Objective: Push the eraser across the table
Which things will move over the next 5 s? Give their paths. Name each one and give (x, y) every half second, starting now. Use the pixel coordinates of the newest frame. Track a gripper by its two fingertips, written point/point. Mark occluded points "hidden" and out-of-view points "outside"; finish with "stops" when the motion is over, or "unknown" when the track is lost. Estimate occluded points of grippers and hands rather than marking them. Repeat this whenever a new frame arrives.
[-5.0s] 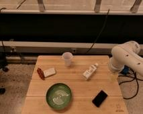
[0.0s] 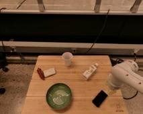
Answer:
robot's right gripper: (109, 94)/(106, 85) (108, 92)/(107, 90) (107, 93)/(107, 92) (106, 94)/(106, 92) (106, 95)/(106, 93) (106, 96)/(105, 94) (105, 96)/(105, 95) (105, 97)/(104, 95) (104, 97)/(104, 96) (106, 99)/(105, 97) (108, 100)/(108, 99)

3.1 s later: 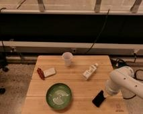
black eraser: (100, 99) (100, 99) (100, 99) (100, 99) (100, 99) (100, 99) (100, 99) (99, 99) (97, 98) (96, 98) (95, 98)
robot's right gripper: (105, 96)/(105, 95) (104, 97)/(104, 95) (105, 97)/(104, 96) (106, 99)/(106, 98) (108, 100)/(108, 99) (108, 102)/(108, 100) (106, 102)/(106, 100) (105, 102)/(104, 100) (103, 102)/(103, 101) (102, 102)/(102, 101) (101, 102)/(100, 101)

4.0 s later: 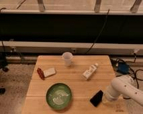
black eraser: (97, 98) (96, 98) (95, 98) (94, 98) (93, 97) (91, 97) (91, 97) (90, 96) (90, 96) (89, 95) (89, 95)
robot's right gripper: (103, 102)/(103, 101) (102, 102)/(102, 101) (101, 102)/(100, 101) (99, 102)/(99, 101) (98, 102)/(97, 101) (97, 102)/(96, 101) (95, 102)/(95, 101) (94, 102)/(94, 101) (93, 102)/(92, 100) (92, 101)/(91, 100) (91, 101)/(90, 100)

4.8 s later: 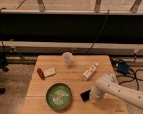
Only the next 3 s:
robot's right gripper: (91, 101)/(91, 100) (90, 101)/(89, 99) (89, 100)/(88, 99) (88, 99)/(88, 98) (87, 99)/(87, 98) (86, 98)/(86, 97) (85, 98)/(85, 97)

